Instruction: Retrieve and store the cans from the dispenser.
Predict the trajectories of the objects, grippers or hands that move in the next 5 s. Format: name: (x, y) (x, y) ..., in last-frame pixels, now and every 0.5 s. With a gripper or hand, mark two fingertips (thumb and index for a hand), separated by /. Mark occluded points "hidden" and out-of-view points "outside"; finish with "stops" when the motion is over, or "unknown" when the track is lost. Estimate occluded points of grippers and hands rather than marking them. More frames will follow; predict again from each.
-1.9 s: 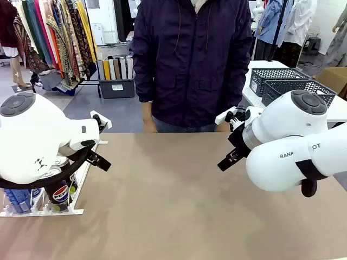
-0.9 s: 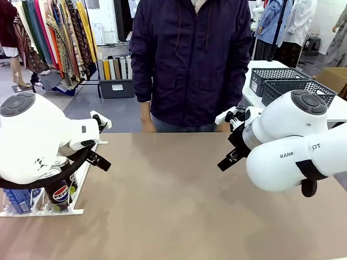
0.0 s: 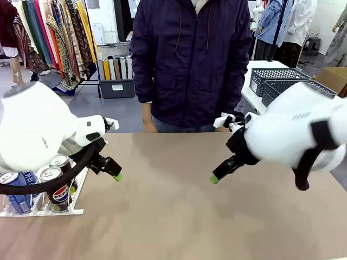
dark gray plastic basket: (299, 97) (299, 97) (299, 97) (298, 99) (293, 110) (284, 135) (274, 161) (276, 163) (278, 165) stops
hand on the left: (157, 135)/(152, 142) (174, 134)/(170, 142) (235, 115)/(232, 123) (272, 99)/(275, 107) (273, 97)/(280, 106) (254, 110)/(256, 121) (235, 123)/(232, 137) (192, 129)/(189, 139) (150, 134)/(146, 142) (145, 134)/(141, 142) (139, 133)/(136, 141)
hand on the right: (217, 133)/(221, 139) (224, 130)/(229, 132) (248, 100)/(249, 107) (263, 83)/(263, 89) (266, 86)/(269, 91) (264, 102)/(271, 108) (261, 118)/(273, 125) (236, 124)/(244, 129) (211, 130)/(215, 133) (208, 130)/(212, 134) (205, 131)/(209, 136)
robot's left gripper: (118, 177)/(100, 170) (94, 131)/(84, 142) outside outside outside outside (30, 137)/(3, 142) (55, 152)/(29, 149) (54, 153)/(28, 150) (58, 167)/(30, 164) (69, 183)/(42, 180)
robot's right gripper: (230, 171)/(213, 180) (265, 152)/(258, 139) outside outside stops

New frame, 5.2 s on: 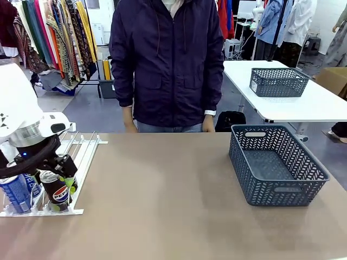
black Pepsi can: (56, 190) (56, 190) (56, 190) (51, 182) (38, 157) (26, 133) (42, 136) (101, 140) (133, 161) (165, 183) (172, 187)
black Pepsi can: (63, 174) (63, 174) (63, 174) (64, 174) (60, 181) (56, 189) stops
hand on the left: (137, 133)/(134, 141) (148, 134)/(144, 142) (171, 133)/(166, 140) (169, 130)/(165, 137) (168, 131)/(164, 138) (165, 133)/(161, 140) (155, 134)/(151, 141) (152, 134)/(149, 141) (150, 134)/(147, 141) stops
hand on the right: (204, 131)/(208, 136) (209, 130)/(212, 135) (227, 131)/(230, 136) (227, 132)/(230, 137) (227, 132)/(230, 137) (225, 132)/(228, 138) (216, 133)/(220, 139) (216, 132)/(220, 138) (214, 132)/(217, 138) stops
robot's left gripper: (69, 185)/(43, 182) (67, 183)/(43, 180) (64, 184)/(46, 181) (61, 179)/(43, 176) (39, 145)/(18, 142) (32, 125)/(11, 124) (37, 128)/(15, 127) (131, 135)/(112, 131) (183, 168)/(168, 160) (179, 183)/(165, 174) (182, 188)/(167, 178)

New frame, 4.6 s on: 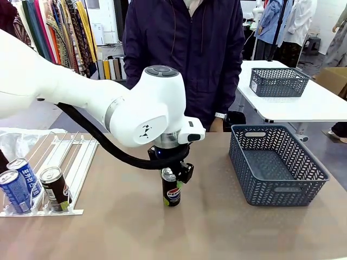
black Pepsi can: (171, 187) (173, 187) (174, 188) (174, 188) (174, 188) (187, 176) (230, 151) (270, 146) (272, 148) stops
hand on the left: (147, 133)/(144, 141) (149, 131)/(146, 139) (150, 129)/(149, 137) (181, 119)/(182, 128) (186, 154)/(183, 163) (195, 158)/(193, 170) (236, 133)/(235, 141) (279, 134)/(286, 139) (244, 114)/(245, 122) (184, 122)/(182, 131) (143, 133)/(140, 141)
hand on the right: (211, 132)/(215, 137) (211, 132)/(215, 137) (211, 132)/(215, 137) (211, 132)/(215, 137) (215, 129)/(218, 134) (215, 129)/(219, 132) (216, 129)/(220, 133) (218, 129)/(222, 132) (220, 130)/(224, 134) (213, 131)/(216, 136) (206, 131)/(210, 137)
robot's left gripper: (180, 185)/(166, 176) (182, 188)/(167, 178) (185, 168)/(162, 154) (120, 112)/(98, 111) outside outside outside outside (40, 146)/(22, 154) (51, 168)/(24, 168) (64, 168)/(39, 169)

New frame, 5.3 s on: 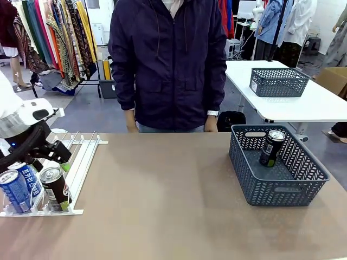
black Pepsi can: (56, 189) (56, 189) (56, 189) (55, 189) (48, 180) (25, 152) (27, 149) (53, 146) (152, 145) (168, 166) (161, 168)
hand on the left: (138, 133)/(135, 141) (138, 133)/(134, 141) (145, 134)/(142, 142) (158, 134)/(155, 142) (160, 134)/(157, 141) (161, 134)/(158, 141) (160, 134)/(157, 141) (158, 134)/(155, 141) stops
hand on the right: (205, 131)/(209, 136) (206, 132)/(210, 138) (211, 133)/(215, 138) (225, 133)/(228, 139) (227, 133)/(231, 140) (228, 133)/(231, 140) (227, 133)/(230, 140) stops
robot's left gripper: (67, 169)/(42, 169) (68, 172)/(41, 171) (68, 179)/(41, 177) (62, 182)/(44, 180) (55, 172)/(36, 171) (27, 139)/(5, 140) (29, 138)/(8, 140) (54, 136)/(34, 137) (157, 137)/(141, 135) (175, 162)/(161, 156) (170, 164)/(155, 158)

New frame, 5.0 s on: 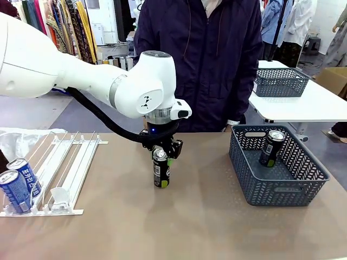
black Pepsi can: (161, 168) (161, 168) (161, 168) (161, 168) (173, 166) (212, 145) (259, 151) (262, 160) stops
hand on the left: (156, 134)/(152, 141) (155, 131)/(152, 139) (182, 116)/(181, 128) (182, 127)/(180, 133) (186, 138)/(183, 146) (217, 121)/(217, 131) (266, 131)/(269, 140) (256, 135)/(263, 143) (192, 122)/(191, 130) (145, 133)/(142, 140) (133, 133)/(130, 141)
hand on the right: (224, 133)/(228, 140) (224, 133)/(228, 140) (224, 133)/(228, 140) (224, 133)/(228, 140) (225, 133)/(228, 139) (226, 132)/(229, 138) (224, 131)/(228, 136) (223, 131)/(226, 136) (216, 131)/(220, 136) (205, 130)/(209, 134) (203, 130)/(207, 134)
robot's left gripper: (170, 164)/(155, 158) (172, 163)/(150, 154) (163, 130)/(138, 127) (76, 84)/(62, 101) outside outside outside (7, 113)/outside outside outside (13, 176)/outside

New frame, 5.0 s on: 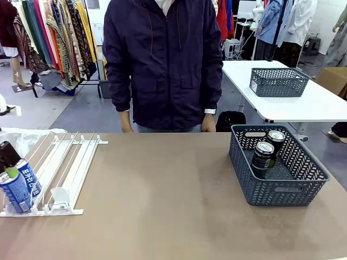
dark gray plastic basket: (278, 165) (278, 165) (278, 165) (280, 160) (292, 132) (304, 103) (300, 99) stops
black Pepsi can: (272, 148) (272, 148) (272, 148) (274, 144) (284, 120) (294, 97) (291, 92) stops
black Pepsi can: (262, 160) (262, 160) (262, 160) (266, 154) (286, 128) (307, 101) (304, 95) stops
blue Pocari Sweat can: (16, 192) (16, 192) (16, 192) (15, 191) (13, 187) (11, 184) (0, 142) hidden hidden (67, 103) (149, 121)
blue Pocari Sweat can: (25, 178) (25, 178) (25, 178) (25, 178) (26, 178) (26, 177) (16, 192) stops
hand on the left: (133, 133)/(130, 141) (142, 132)/(138, 140) (179, 127)/(175, 136) (243, 122)/(239, 139) (269, 108)/(271, 120) (294, 94)/(302, 101) (297, 91)/(305, 97) (241, 121)/(238, 129) (154, 133)/(150, 140) (152, 133)/(148, 141) (161, 133)/(157, 140)
hand on the right: (203, 130)/(207, 134) (207, 130)/(211, 134) (231, 128)/(238, 132) (284, 122)/(295, 131) (277, 102)/(287, 107) (271, 83)/(279, 83) (267, 81)/(273, 81) (239, 106)/(245, 111) (214, 129)/(218, 132) (214, 130)/(218, 133) (216, 129)/(221, 132)
robot's left gripper: (13, 176)/outside (22, 188)/outside (24, 193)/outside (23, 191)/outside (22, 191)/(3, 189) (16, 184)/outside outside outside outside (68, 100)/(55, 98) (159, 129)/(150, 122)

